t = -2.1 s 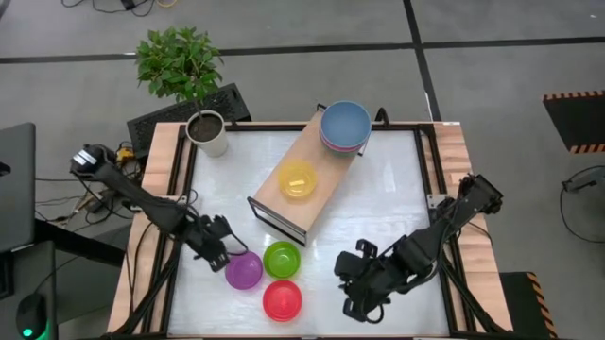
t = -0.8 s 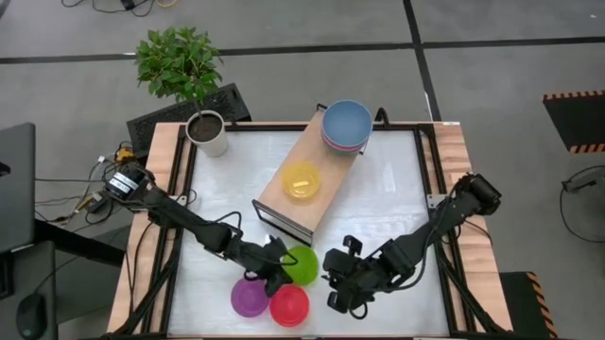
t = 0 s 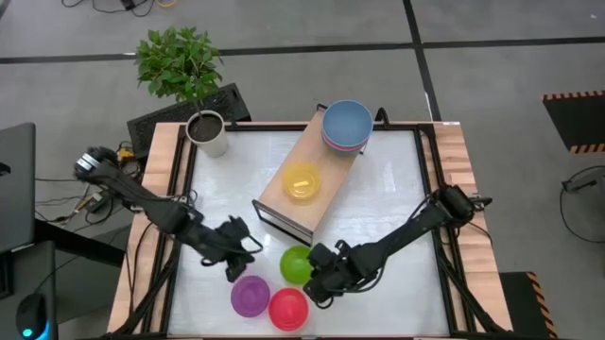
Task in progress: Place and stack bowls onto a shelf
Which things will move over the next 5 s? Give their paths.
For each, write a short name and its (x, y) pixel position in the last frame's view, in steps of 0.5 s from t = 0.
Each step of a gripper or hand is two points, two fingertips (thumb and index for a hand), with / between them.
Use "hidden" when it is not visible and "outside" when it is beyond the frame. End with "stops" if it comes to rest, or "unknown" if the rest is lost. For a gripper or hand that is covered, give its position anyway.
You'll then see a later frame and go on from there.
green bowl: (299, 264) (300, 264) (302, 264) (310, 278) (310, 211) (307, 171) (303, 176) stops
red bowl: (288, 309) (288, 309) (288, 309) (284, 320) stops
robot's left gripper: (254, 261)/(254, 261) (247, 254)/(247, 256) (245, 250)/(246, 255) (243, 249)/(244, 253) (241, 248)/(243, 252) (239, 245)/(241, 250) stops
robot's right gripper: (312, 273)/(317, 267) (314, 269)/(323, 262) (314, 267)/(322, 263) (324, 266)/(324, 266) (326, 201)/(326, 201) (323, 163)/(324, 163) (317, 167)/(318, 167) (314, 165)/(321, 162) (321, 165)/(321, 165) (314, 161)/(315, 160) (311, 167)/(312, 166)

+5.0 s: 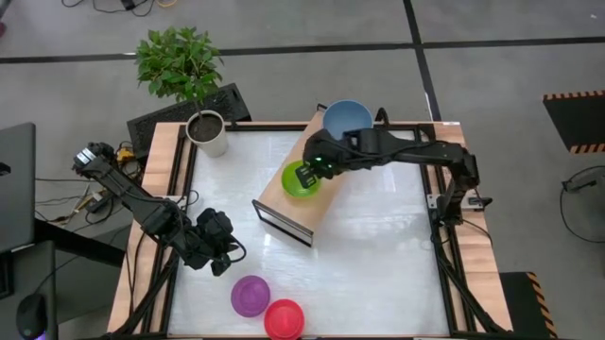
purple bowl: (251, 297) (251, 297) (254, 294) (273, 279) (289, 263) (289, 263) (288, 263) (282, 263) (275, 263) stops
robot's left gripper: (237, 242)/(239, 247) (234, 253)/(235, 258) (228, 292)/(228, 292) (266, 299)/(266, 299) (287, 305)/(287, 305) (250, 287)/(250, 287) (239, 269)/(240, 274) (235, 267)/(236, 273) (234, 227)/(234, 228) (260, 250)/(260, 250) (266, 255)/(266, 255)
robot's right gripper: (311, 167)/(312, 166) (326, 245)/(327, 243) (360, 288)/(361, 286) (365, 291)/(366, 289) (351, 266)/(353, 263) (314, 262)/(319, 257) (299, 272)/(310, 264) (293, 276)/(305, 269) (296, 283)/(307, 275) (306, 292)/(317, 283) (290, 267)/(302, 259)

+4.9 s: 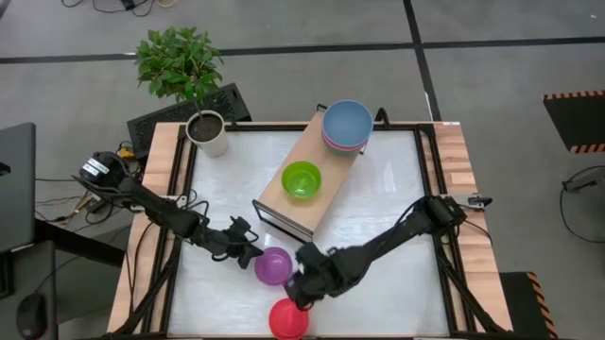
purple bowl: (273, 266) (274, 266) (283, 269) (286, 270) (286, 272) (286, 279) (271, 276) (291, 208) (302, 172) (300, 178) (300, 179)
robot's left gripper: (264, 253)/(264, 253) (275, 271)/(275, 271) (291, 283)/(291, 283) (271, 302)/(271, 302) (258, 280)/(258, 280) (245, 264)/(245, 264) (236, 255)/(236, 255) stops
robot's right gripper: (296, 275)/(307, 267) (284, 264)/(296, 256) (299, 265)/(311, 257) (302, 272)/(314, 264) (299, 276)/(310, 270) (302, 271)/(303, 271) (287, 261)/(287, 261) (321, 172)/(321, 172) (322, 163)/(322, 163) (316, 170)/(320, 168) (319, 201)/(326, 196)

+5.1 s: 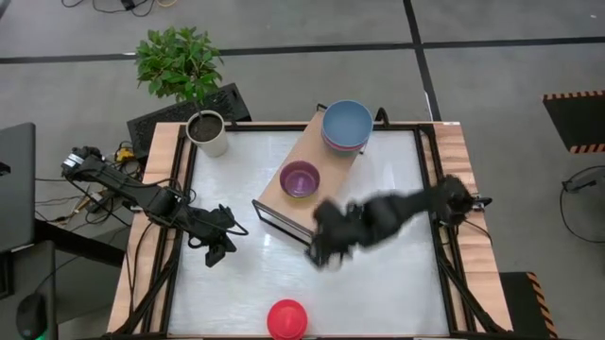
red bowl: (286, 320) (286, 320) (286, 321) (284, 318) (285, 303) (293, 253) (295, 191) (304, 174) stops
robot's left gripper: (236, 250)/(236, 250) (239, 243)/(240, 245) (236, 242)/(237, 247) (235, 242)/(236, 246) (235, 242)/(236, 246) (235, 241)/(236, 246) (235, 240)/(236, 245) (236, 240)/(237, 244) (236, 239)/(237, 244) (238, 239)/(239, 243) (224, 200)/(224, 206)
robot's right gripper: (317, 235)/(324, 228) (297, 303)/(306, 291) (296, 311)/(304, 299) (297, 301)/(297, 301) (296, 293)/(296, 293) (313, 242)/(313, 242) (311, 179)/(311, 179) (324, 167)/(325, 167) (321, 167)/(323, 167) (319, 166)/(324, 163) (355, 164)/(358, 157)

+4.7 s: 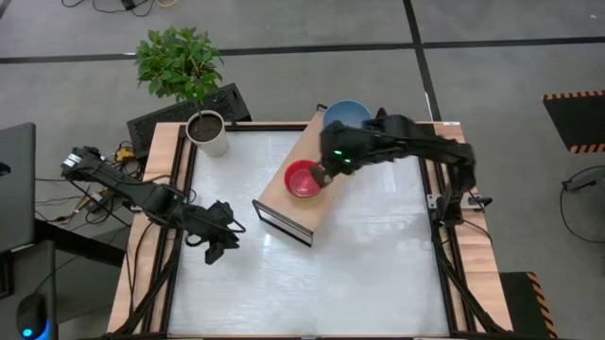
robot's left gripper: (239, 241)/(239, 246) (204, 177)/(203, 183) (170, 168)/(166, 174) (197, 188)/(194, 193) (223, 211)/(221, 216) (232, 222)/(229, 227) stops
robot's right gripper: (321, 163)/(326, 160) (369, 166)/(370, 159) (402, 170)/(402, 164) (413, 188)/(411, 182) (397, 215)/(394, 209) (386, 222)/(384, 216) stops

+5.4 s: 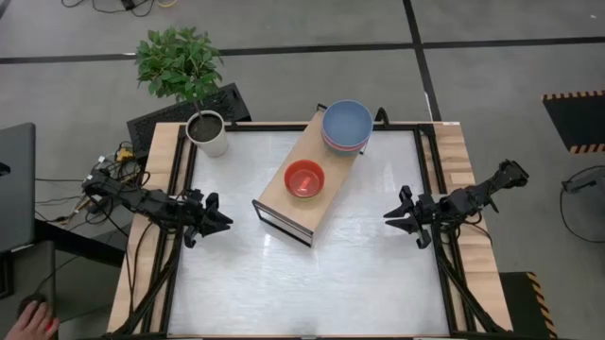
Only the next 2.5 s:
human hand: (21, 316)/(36, 303) (23, 303)/(43, 305) stops

